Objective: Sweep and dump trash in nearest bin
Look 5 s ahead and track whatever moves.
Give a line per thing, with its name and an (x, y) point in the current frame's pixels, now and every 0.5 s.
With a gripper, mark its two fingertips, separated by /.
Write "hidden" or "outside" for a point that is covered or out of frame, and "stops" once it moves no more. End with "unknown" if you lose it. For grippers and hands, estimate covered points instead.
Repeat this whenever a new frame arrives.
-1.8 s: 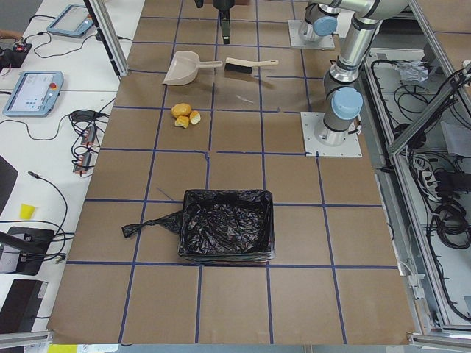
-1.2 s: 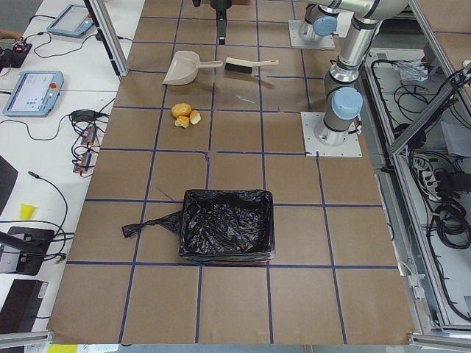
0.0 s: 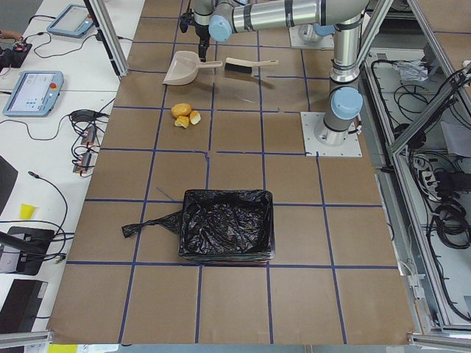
beige dustpan: (185, 68) (185, 68) (185, 68) (185, 68) (185, 67) (183, 65) (176, 62) (174, 67) (177, 80) (182, 98) (185, 117)
robot's left gripper: (204, 62)/(207, 48) (206, 65)/(210, 52) (213, 68)/(216, 55) (215, 71)/(217, 58) (215, 70)/(217, 59) (214, 67)/(215, 62) (207, 63)/(208, 59) (203, 69)/(206, 65) (206, 84)/(210, 79) (209, 111)/(214, 106) (211, 132)/(217, 127)
robot's right gripper: outside outside outside outside outside outside outside outside outside (246, 5)/outside (255, 23)/(257, 13)

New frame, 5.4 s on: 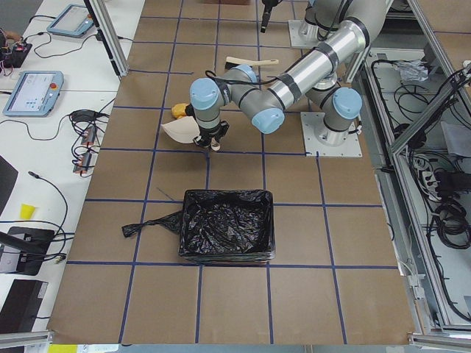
beige dustpan: (187, 131) (188, 133) (190, 135) (191, 137) stops
hand brush with black bristles: (246, 65) (246, 65) (246, 65) (246, 65) (246, 65) (246, 65) (246, 65) (241, 63) (235, 62) (228, 63) (212, 77)
robot's left gripper: (210, 147)/(217, 143) (208, 157)/(216, 153) (201, 162)/(209, 159) stops
robot's right gripper: (261, 34)/(264, 24) (263, 44)/(266, 35) (264, 51)/(267, 41) (266, 56)/(268, 45) (264, 63)/(267, 52) (265, 69)/(267, 58) (265, 70)/(267, 60) (264, 68)/(265, 64) (261, 66)/(261, 63) (247, 64)/(247, 61) (226, 73)/(225, 69)

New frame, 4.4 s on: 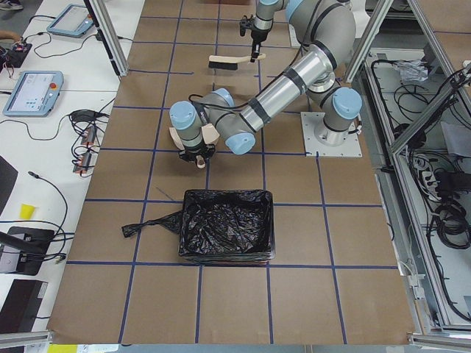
beige dustpan: (194, 136) (194, 136) (194, 136) (194, 135) (194, 135) (194, 134) (194, 133) (191, 132) (189, 130) (190, 133) (209, 157)
hand brush with black bristles: (231, 61) (215, 74) (200, 88) (188, 98) (187, 101) (187, 103) (190, 102) (203, 85) (216, 68) (229, 54) (241, 56)
round orange bread roll: hidden hidden hidden hidden hidden hidden hidden hidden hidden (194, 133) (215, 159)
yellow bread chunk: hidden hidden hidden hidden hidden hidden (180, 133) (179, 134) (177, 135) (179, 141) (199, 169)
white and orange bread chunk: hidden hidden hidden hidden hidden hidden (207, 125) (204, 122) (202, 119) (202, 121) (219, 143)
robot's left gripper: (198, 163)/(206, 162) (198, 162)/(205, 161) (198, 162)/(205, 161) (198, 162)/(205, 160) (197, 161)/(205, 159) (197, 160)/(205, 159) (199, 159)/(206, 157) (198, 155)/(205, 153) (200, 155)/(207, 152) (214, 163)/(221, 158) (240, 181)/(245, 175)
robot's right gripper: (250, 64)/(250, 60) (230, 70)/(229, 67) (212, 87)/(211, 83) (207, 96)/(206, 93) (214, 109)/(213, 105) (219, 112)/(218, 108) (207, 94)/(205, 90) (209, 72)/(208, 68) (227, 57)/(226, 53) (251, 49)/(250, 45) (269, 49)/(268, 45)

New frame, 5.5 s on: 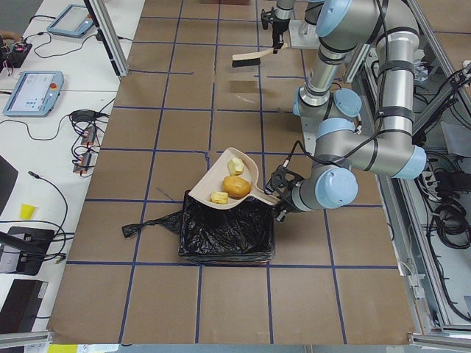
beige dustpan: (229, 181) (244, 203) (248, 219) (247, 229) (243, 234) (240, 239) (235, 238) (231, 236) (227, 220) (215, 198) (192, 170)
hand brush with black bristles: (253, 57) (250, 67) stops
round orange bread roll: (236, 186) (253, 204) (258, 216) (258, 222) (254, 224) (249, 226) (231, 228) (216, 230) stops
yellow bread chunk: (219, 198) (235, 215) (237, 223) (233, 223) (224, 214) (216, 205) stops
white and orange bread chunk: (235, 166) (252, 186) (256, 199) (257, 207) (255, 212) (253, 216) (244, 216) (235, 217) stops
robot's left gripper: (272, 207)/(277, 199) (293, 227)/(298, 219) (299, 243)/(304, 234) (294, 252)/(299, 244) (284, 252)/(290, 244) (278, 249)/(285, 241) (272, 246)/(280, 238) (268, 241)/(277, 234) (271, 228)/(280, 221) (254, 198)/(263, 193) (226, 171)/(235, 167)
robot's right gripper: (273, 55)/(273, 52) (269, 64)/(268, 61) (267, 67)/(267, 64) (268, 67)/(267, 64) (268, 68)/(267, 65) (268, 69)/(267, 63) (264, 67)/(262, 57) (253, 53)/(252, 42) (240, 33)/(240, 22) outside outside

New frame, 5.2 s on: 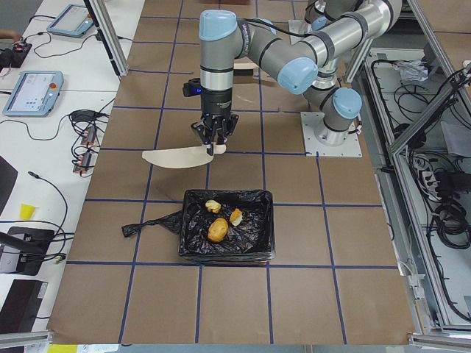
beige dustpan: (181, 157) (173, 132) (170, 112) (169, 94) (171, 82) (174, 72) (177, 68) (180, 67) (183, 66) stops
robot's left gripper: (212, 156)/(221, 153) (197, 130)/(205, 127) (195, 107)/(201, 104) (195, 90)/(199, 86) (200, 75)/(202, 70) (203, 64)/(204, 59) (207, 63)/(207, 58) (209, 59)/(209, 54) (212, 61)/(212, 56) (208, 63)/(208, 50) (214, 63)/(214, 48)

